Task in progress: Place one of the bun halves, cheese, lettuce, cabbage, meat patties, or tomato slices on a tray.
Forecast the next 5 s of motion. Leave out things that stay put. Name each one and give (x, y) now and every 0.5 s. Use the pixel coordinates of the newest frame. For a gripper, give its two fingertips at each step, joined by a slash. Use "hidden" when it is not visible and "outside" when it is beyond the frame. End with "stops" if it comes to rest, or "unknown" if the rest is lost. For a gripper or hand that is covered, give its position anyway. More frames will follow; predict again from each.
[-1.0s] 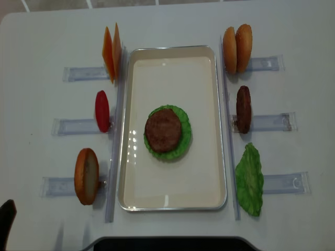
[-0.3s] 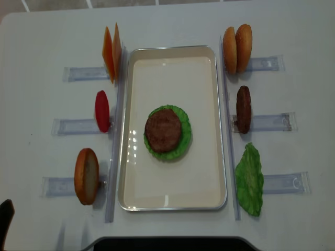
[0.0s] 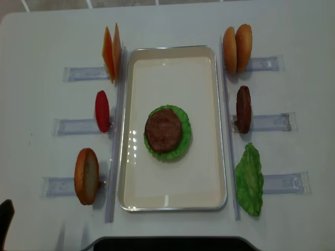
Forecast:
orange cheese slice: (117, 51) (117, 51) (117, 51) (117, 51) (117, 51) (117, 51) (119, 41) (122, 30) (125, 20) (133, 43) (147, 86)
black robot gripper: (0, 207)/(10, 200) (10, 144)/(27, 139) (30, 72)/(50, 68) (62, 23)/(83, 18) (91, 17)/(111, 12) (102, 28)/(121, 21) (108, 21)/(122, 16) (114, 14)/(123, 11) (120, 6)/(124, 6) (130, 29)/(134, 29) (144, 77)/(147, 76)

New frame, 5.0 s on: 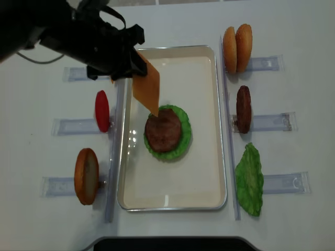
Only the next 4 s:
orange cheese slice: (146, 84) (160, 111) (160, 116) (160, 120) (157, 128) stops
black robot gripper: (143, 75)/(146, 73) (156, 103)/(159, 101) (156, 109)/(159, 107) (157, 115)/(160, 113) (156, 127)/(160, 125) (134, 114)/(152, 111) (86, 45)/(111, 44) (18, 47)/(44, 44) (11, 148)/(34, 144)

